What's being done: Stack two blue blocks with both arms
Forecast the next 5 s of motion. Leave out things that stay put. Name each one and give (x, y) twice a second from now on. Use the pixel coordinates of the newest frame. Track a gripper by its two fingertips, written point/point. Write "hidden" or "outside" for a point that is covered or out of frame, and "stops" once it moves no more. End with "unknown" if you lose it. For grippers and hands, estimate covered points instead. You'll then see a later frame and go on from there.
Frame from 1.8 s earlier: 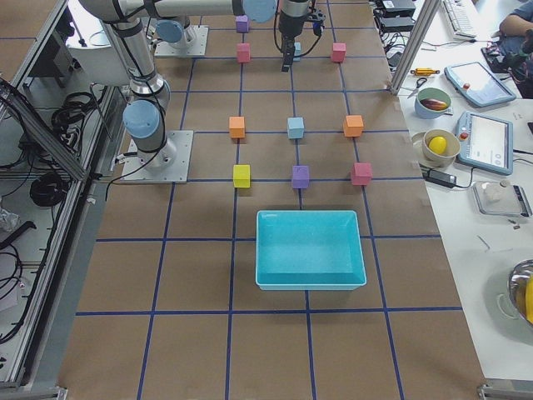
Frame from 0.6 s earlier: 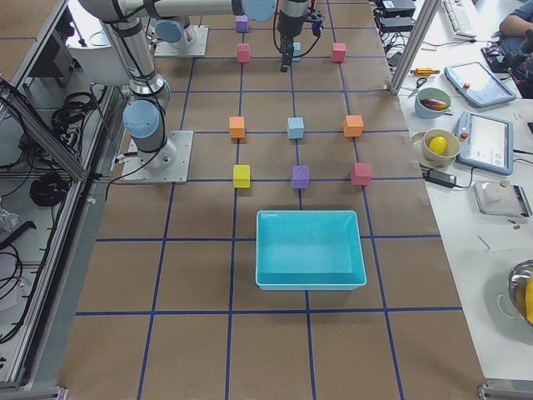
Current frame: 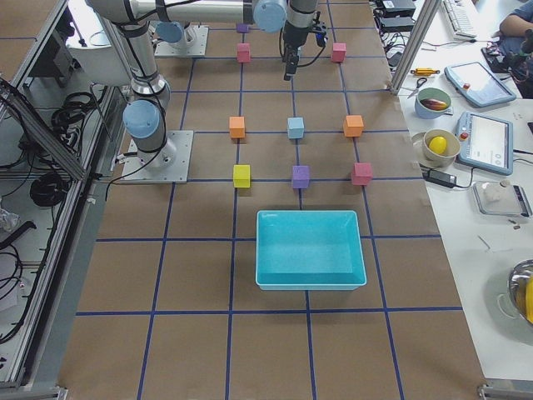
light blue block: (296, 127) (296, 127) (296, 127) (296, 127) (295, 126) (294, 123) (289, 110) (284, 98) (279, 87) stops
robot's left gripper: outside outside outside (295, 16)/(296, 26) (295, 31)/(295, 42) (295, 39)/(296, 49) (294, 43)/(295, 54) (295, 44)/(296, 54) stops
robot's right gripper: (285, 63)/(287, 80) (300, 85)/(302, 102) (302, 103)/(305, 119) (290, 114)/(292, 130) (293, 119)/(296, 135) (294, 122)/(296, 132) (287, 100)/(287, 109) (282, 87)/(282, 95) (279, 82)/(279, 91) stops

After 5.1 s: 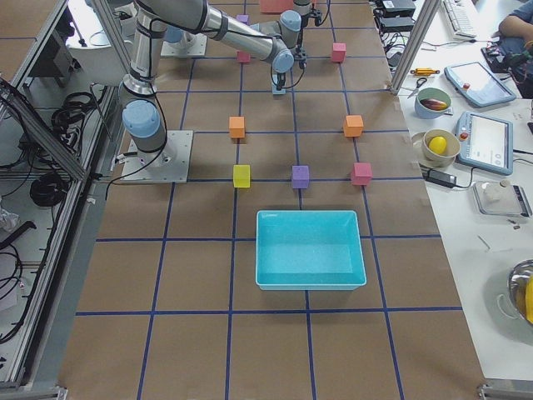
robot's left gripper: (298, 46)/(299, 52) (299, 44)/(300, 50) (303, 42)/(303, 47) (304, 39)/(305, 45) (302, 47)/(303, 53) (293, 63)/(294, 69) (288, 68)/(289, 75) (284, 71)/(285, 77) (283, 69)/(285, 80) (293, 50)/(295, 61) outside/(303, 5)
robot's right gripper: (279, 81)/(279, 90) (281, 82)/(281, 91) (285, 76)/(285, 90) (293, 66)/(292, 82) (283, 60)/(283, 75) (278, 58)/(279, 74) (281, 59)/(282, 75) (282, 60)/(282, 77) (279, 60)/(278, 76) (278, 56)/(278, 73) (278, 55)/(277, 73)

